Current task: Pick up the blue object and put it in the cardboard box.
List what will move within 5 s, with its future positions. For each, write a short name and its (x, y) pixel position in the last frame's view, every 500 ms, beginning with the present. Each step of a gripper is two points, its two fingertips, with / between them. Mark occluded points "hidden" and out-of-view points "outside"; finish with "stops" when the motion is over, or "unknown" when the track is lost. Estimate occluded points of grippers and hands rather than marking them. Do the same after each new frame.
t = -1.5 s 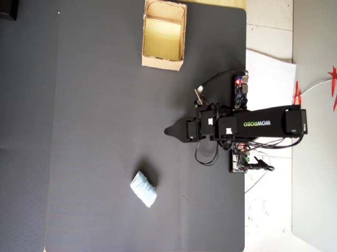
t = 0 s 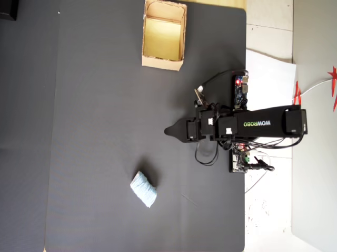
black robot gripper: (165, 131)/(167, 131) (165, 131)/(167, 131) (165, 131)/(167, 131) (166, 138)/(168, 138) (167, 146)/(169, 145) (170, 162)/(174, 160) (176, 175)/(182, 167) (168, 183)/(179, 172) (152, 190)/(167, 178) (139, 196)/(158, 183) (139, 197)/(151, 184)

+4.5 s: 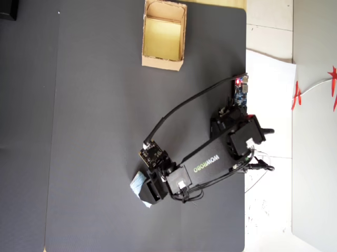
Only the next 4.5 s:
light blue spool of thread: (144, 189) (145, 188) (146, 185) (151, 135) (157, 84) (162, 33) (162, 27) (156, 50) stops
black robot gripper: (139, 196)/(158, 183) (139, 197)/(151, 184) (141, 193)/(151, 182) (147, 137)/(154, 137) (152, 80)/(157, 91) (157, 24)/(160, 45) (159, 13)/(158, 38) (158, 18)/(161, 44) (151, 86)/(156, 96) (162, 125)/(164, 125)

